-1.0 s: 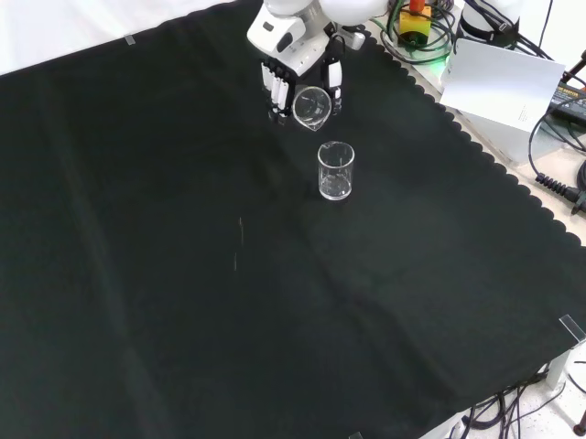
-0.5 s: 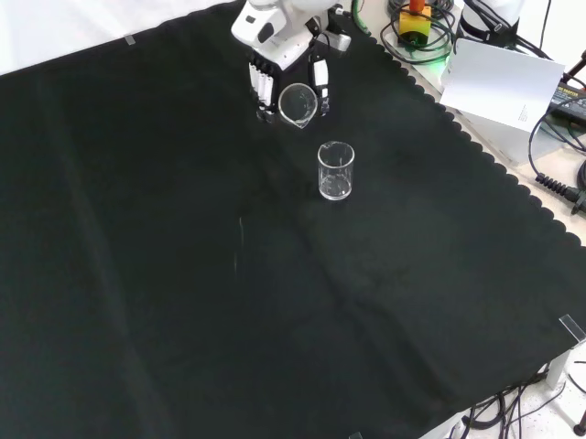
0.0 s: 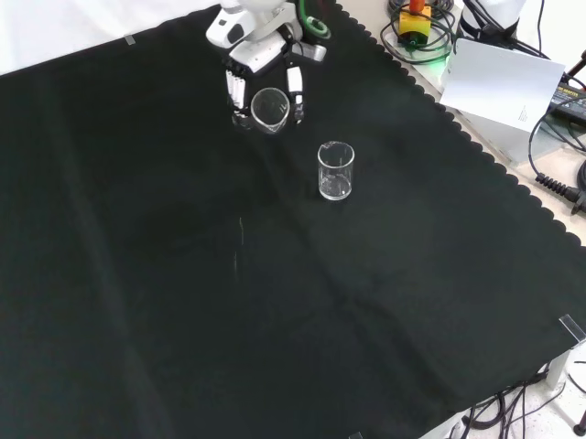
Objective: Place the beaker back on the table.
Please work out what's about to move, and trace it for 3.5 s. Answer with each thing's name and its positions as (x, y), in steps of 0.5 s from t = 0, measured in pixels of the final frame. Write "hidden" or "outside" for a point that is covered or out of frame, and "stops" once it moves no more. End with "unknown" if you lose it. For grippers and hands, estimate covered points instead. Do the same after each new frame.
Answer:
clear glass beaker: (270, 111) (250, 139) (246, 156) (245, 164) (243, 164) (241, 162) stops
robot's hand: (272, 126) (252, 152) (247, 170) (247, 178) (249, 180) (237, 176) (232, 167) (229, 147)

